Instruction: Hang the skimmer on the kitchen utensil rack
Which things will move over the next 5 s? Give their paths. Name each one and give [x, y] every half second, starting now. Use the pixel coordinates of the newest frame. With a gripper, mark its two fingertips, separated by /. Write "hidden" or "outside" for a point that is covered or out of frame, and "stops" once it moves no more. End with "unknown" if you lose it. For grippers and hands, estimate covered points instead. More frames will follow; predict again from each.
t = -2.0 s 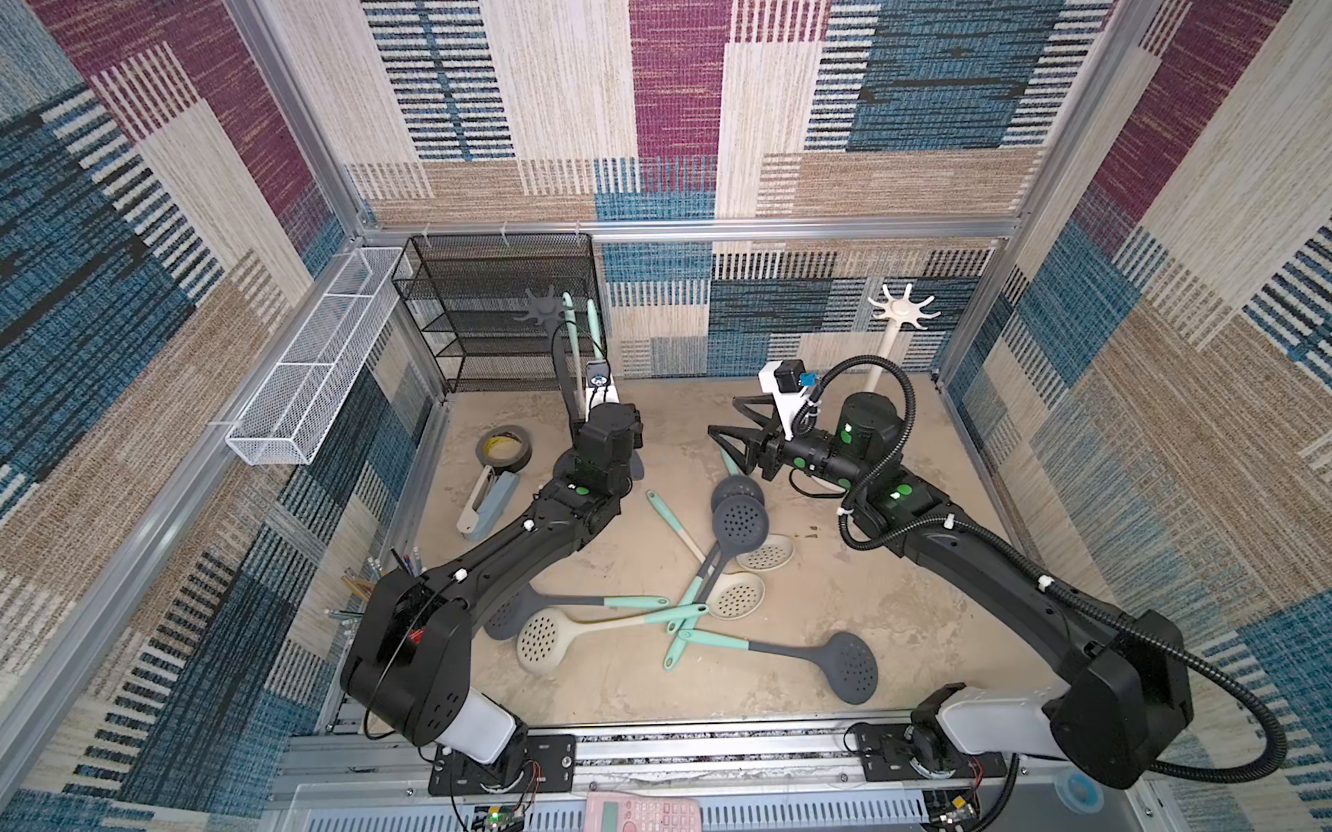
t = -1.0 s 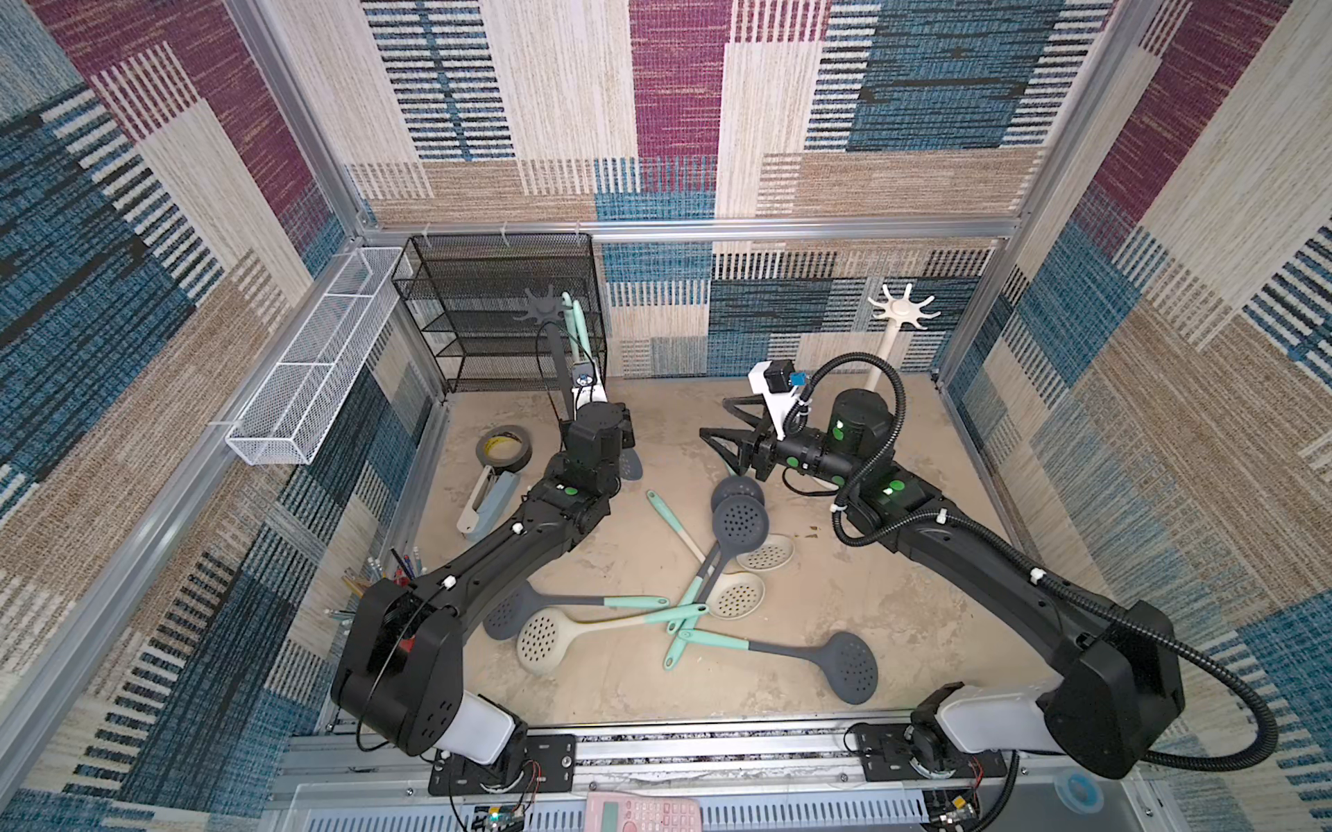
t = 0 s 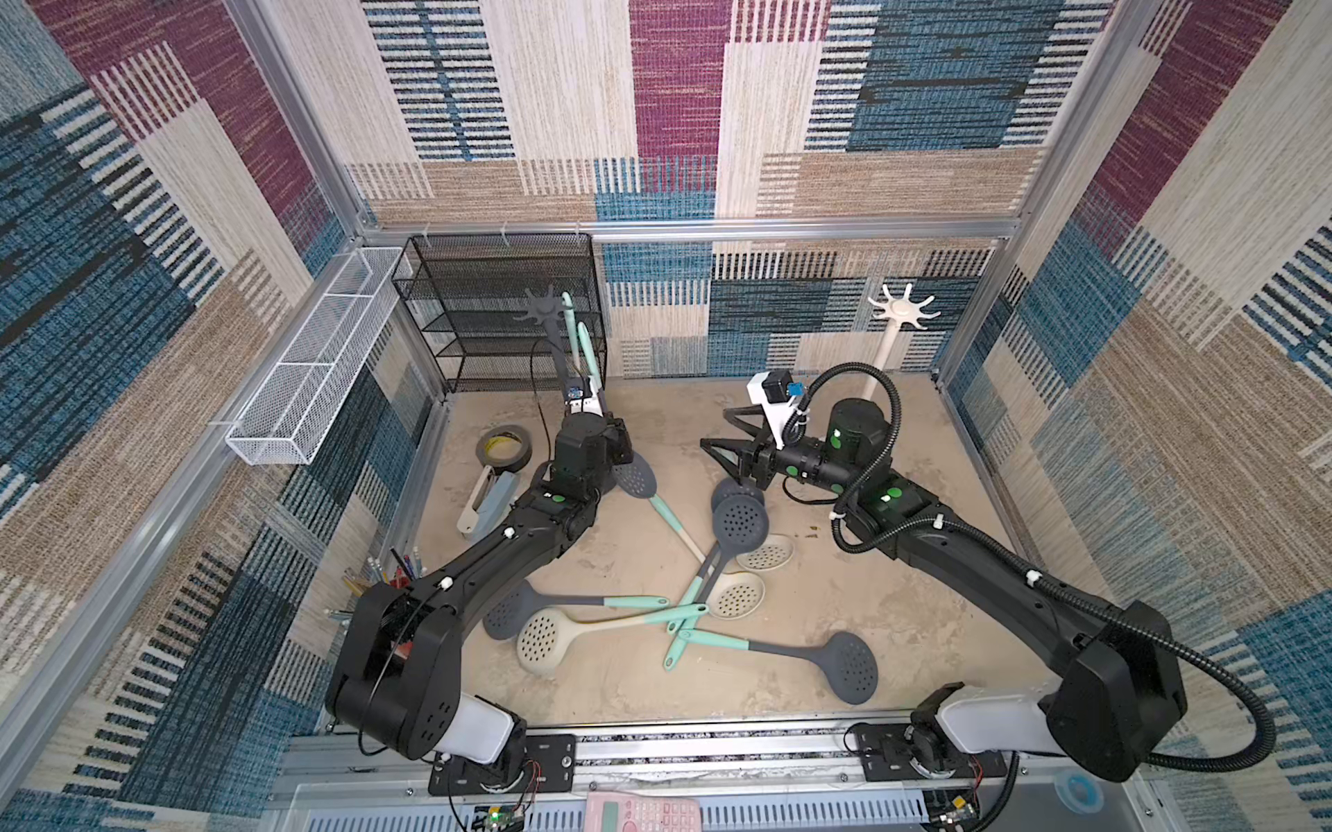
dark gray skimmer with mint handle: [614, 418] [623, 401] [624, 391] [615, 392] [610, 393] [605, 392] [595, 386] stops
robot's left gripper: [606, 415]/[610, 415] [620, 401]/[624, 401] [619, 382]/[623, 381] [607, 388]/[611, 387] [608, 392]/[611, 392] [599, 394]/[603, 393] [581, 405]/[597, 400] [575, 448]/[598, 443] [579, 509]/[603, 504] [584, 538]/[608, 535] [591, 548]/[616, 547]
robot's right gripper: [702, 442]/[723, 415] [705, 453]/[726, 424] [708, 460]/[729, 429] [712, 455]/[738, 420] [713, 454]/[742, 413] [710, 453]/[742, 413] [703, 453]/[737, 426] [700, 487]/[733, 465] [671, 527]/[700, 499] [668, 546]/[696, 520] [670, 582]/[694, 554]

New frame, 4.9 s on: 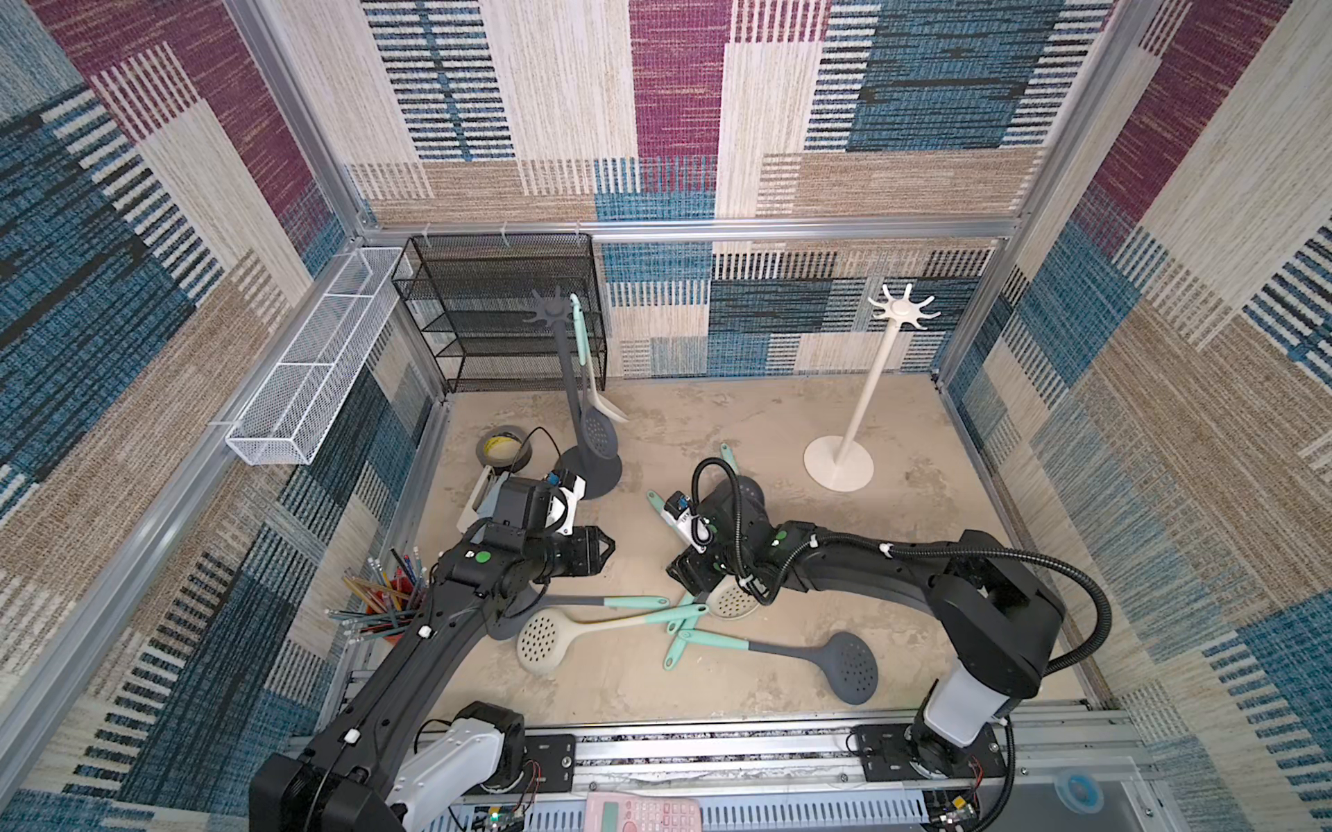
cream skimmer with mint handle: [597, 628] [597, 628] [599, 611] [606, 587] [620, 568] [632, 557] [645, 547] [651, 542] [656, 539] [659, 533] [651, 497]
dark gray skimmer with mint handle: [562, 603] [562, 603] [570, 581] [597, 538] [605, 524] stops
robot's left gripper: [590, 547]/[614, 546] [592, 549]/[617, 548] [592, 549]/[617, 549] [591, 549]/[616, 549] [592, 541]/[617, 543] [608, 523]/[630, 539] [622, 505]/[634, 536] [626, 513]/[629, 543] [630, 509]/[629, 522] [627, 512]/[626, 517] [650, 493]/[652, 498]
robot's right gripper: [669, 572]/[694, 545] [674, 616]/[688, 586] [668, 626]/[675, 599] [672, 612]/[674, 601] [679, 595]/[683, 583] [690, 589]/[694, 577] [696, 581]/[700, 570] [699, 572]/[704, 561] [701, 570]/[705, 558] [703, 544]/[717, 520] [743, 486]/[782, 455]

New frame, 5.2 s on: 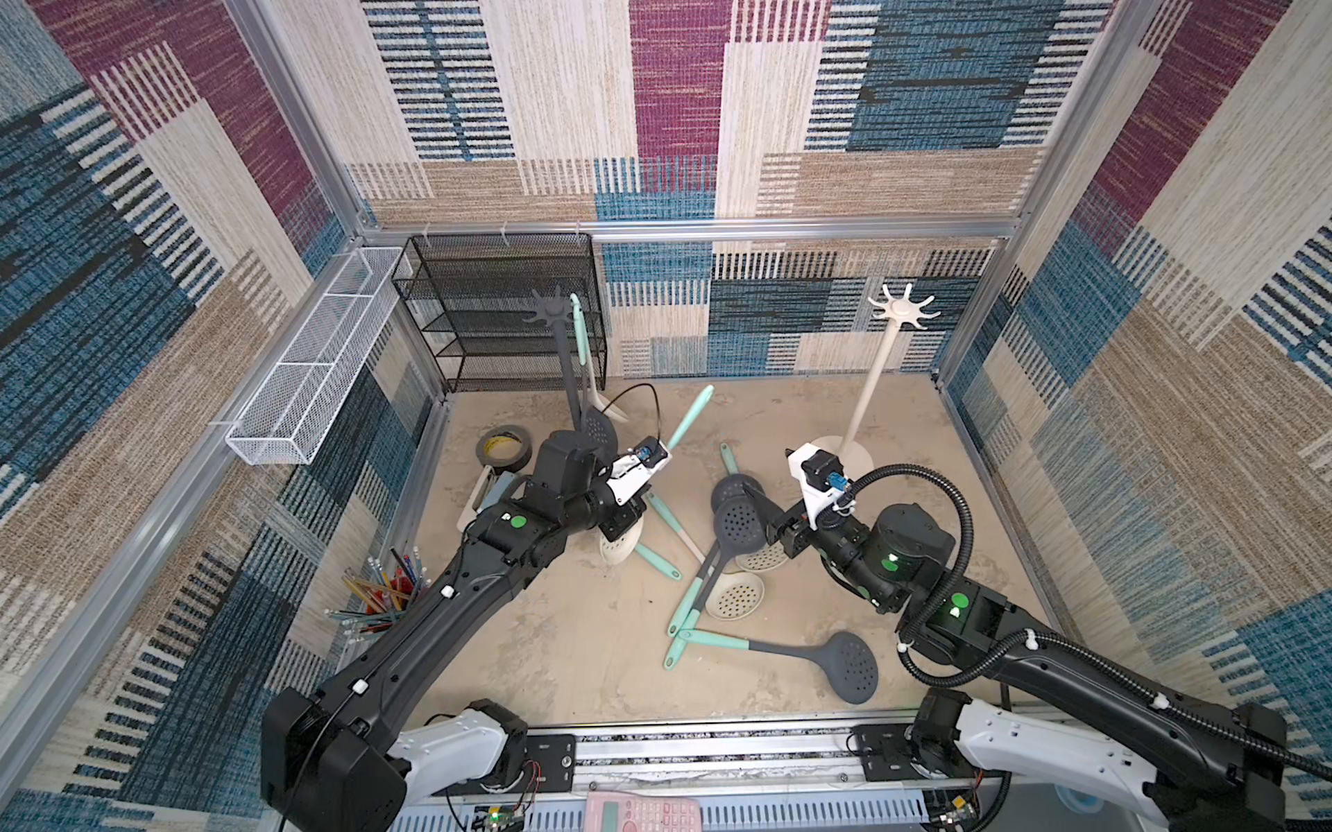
cream skimmer with mint handle: [647, 480] [619, 449] [613, 436] [608, 423] [606, 421] [604, 426] [598, 422] [589, 413] stops
robot's left gripper: [645, 483]/[648, 487] [620, 451]/[623, 453] [617, 424]/[619, 425] [619, 421]/[622, 422] [621, 429]/[623, 430] [619, 435]/[622, 436] [608, 435]/[618, 436] [572, 439]/[601, 440] [555, 485]/[589, 488] [550, 501]/[583, 506] [567, 509]/[598, 517]
robot's right gripper: [744, 484]/[784, 454] [721, 482]/[759, 450] [699, 483]/[733, 448] [696, 481]/[730, 444] [695, 480]/[728, 444] [696, 480]/[729, 444] [698, 479]/[733, 442] [704, 475]/[745, 439] [710, 482]/[756, 454] [717, 511]/[761, 498] [720, 530]/[761, 516]

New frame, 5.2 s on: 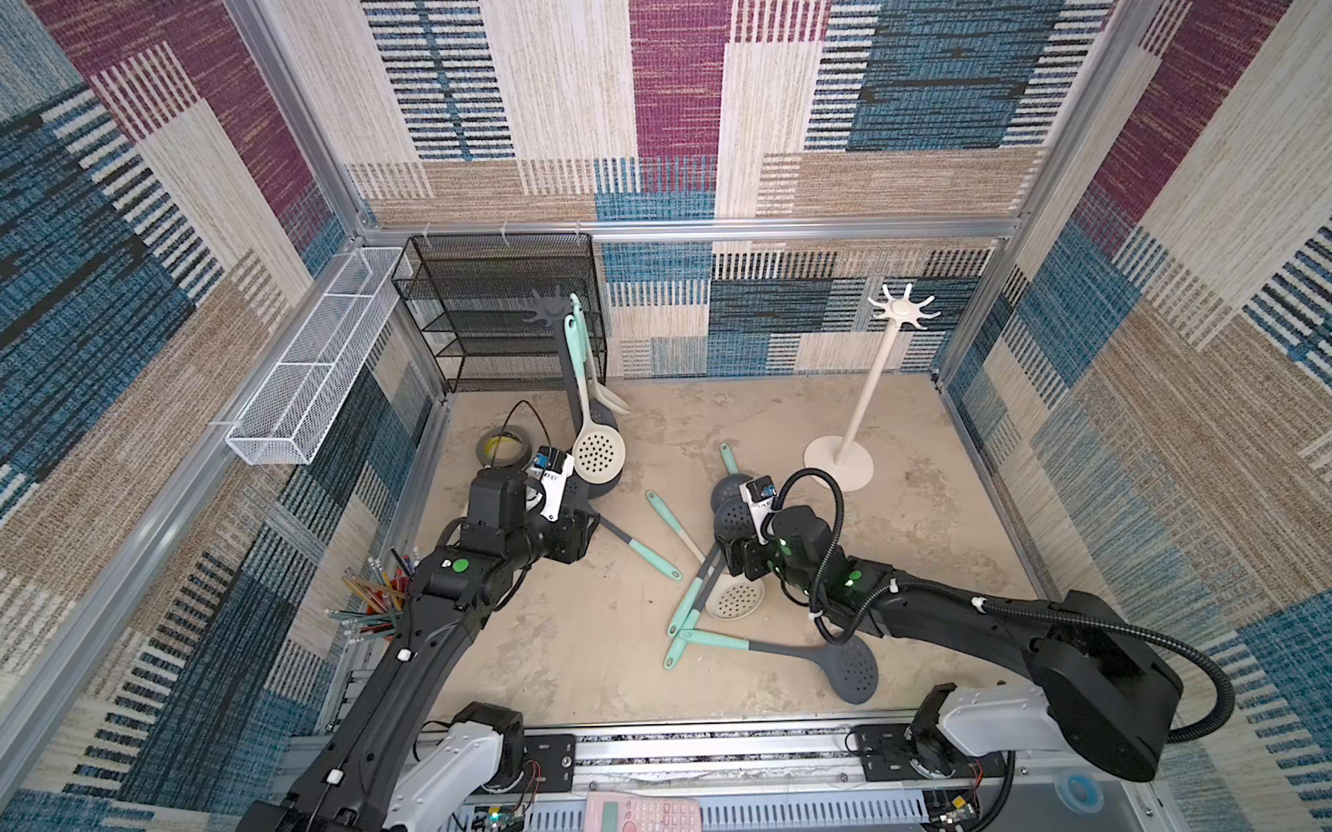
dark gray skimmer with mint handle: [604, 526] [604, 526] [604, 526] [604, 525] [603, 525] [596, 535] [590, 548] [603, 564] [652, 567] [686, 512] [695, 483]
robot's left gripper: [567, 510]/[598, 518] [566, 513]/[597, 520] [562, 510]/[594, 518] [572, 508]/[602, 515] [571, 501]/[602, 508] [566, 497]/[597, 505] [568, 502]/[597, 512] [563, 489]/[594, 501] [571, 485]/[601, 499] [605, 487]/[630, 507] [647, 467]/[663, 495]
robot's right gripper: [717, 536]/[756, 518] [696, 552]/[724, 528] [661, 560]/[681, 535] [647, 568]/[664, 545] [641, 567]/[651, 554] [646, 562]/[649, 559] [643, 579]/[645, 575] [666, 596]/[667, 592] [696, 601]/[698, 598] [723, 552]/[726, 550] [725, 528]/[728, 527]

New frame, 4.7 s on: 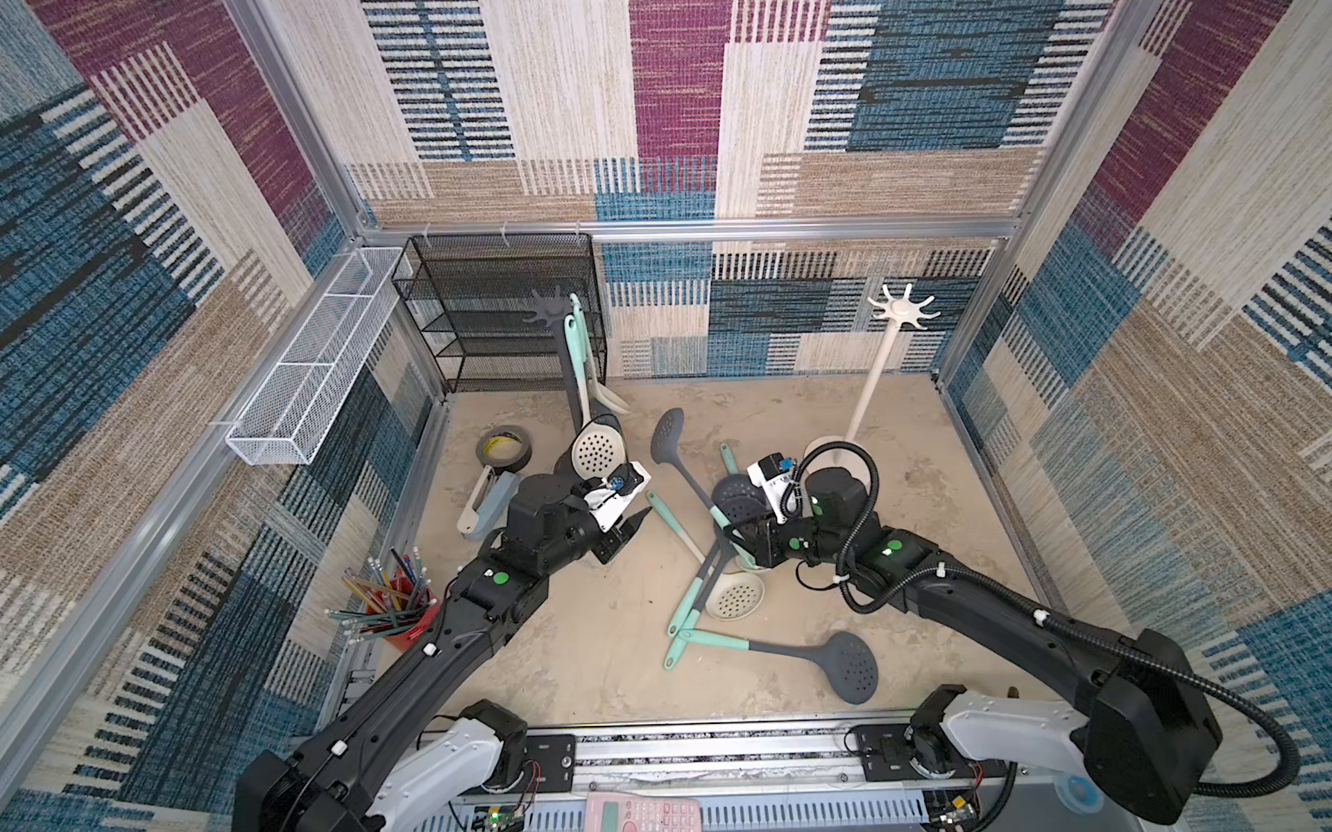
dark gray skimmer with mint handle: [701, 487] [689, 480] [685, 485] [693, 485] [688, 479] [654, 472] [605, 454] [590, 456] stops
robot's left gripper: [628, 483]/[649, 509] [656, 452]/[671, 480] [671, 443]/[679, 467] [681, 453]/[682, 458] [679, 446]/[682, 451] [659, 471]/[662, 475] [624, 466]/[627, 468] [617, 464]/[619, 466] [608, 461]/[610, 464] stops
robot's right gripper: [725, 531]/[728, 530] [725, 530]/[727, 530] [722, 533]/[723, 533] [737, 508]/[739, 509] [764, 458]/[778, 445] [764, 465]/[785, 441] [723, 466]/[744, 432] [676, 427]/[693, 387] [611, 420]/[610, 389] [596, 452]/[592, 429] [582, 453]/[578, 434]

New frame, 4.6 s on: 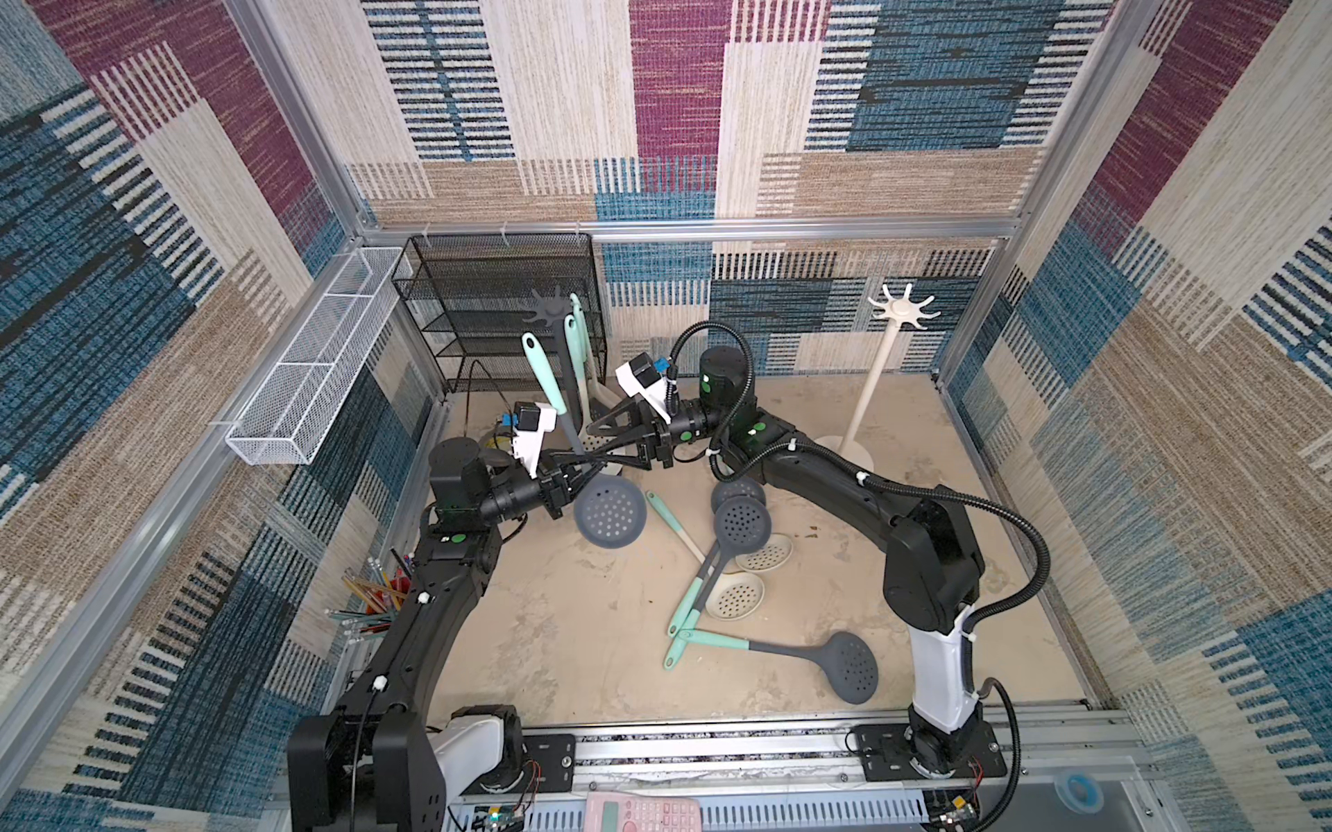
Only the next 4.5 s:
dark gray skimmer with mint handle: [581, 453] [581, 453] [580, 447] [578, 433] [576, 420] [574, 421] [573, 428] [575, 431] [577, 425] [579, 420]
robot's left gripper: [603, 457]/[605, 459] [604, 456]/[606, 459] [600, 453]/[606, 460] [550, 445]/[581, 459] [526, 444]/[565, 453] [525, 444]/[564, 453] [525, 444]/[564, 453] [525, 444]/[564, 453] [526, 444]/[565, 453] [542, 445]/[578, 457]
robot's right gripper: [593, 454]/[588, 432] [578, 453]/[575, 437] [570, 447]/[569, 445] [570, 432]/[570, 430] [568, 411]/[569, 409] [565, 411]/[565, 409] [570, 423]/[570, 421] [570, 421]/[571, 420] [579, 422]/[592, 407] [639, 393]/[661, 379]

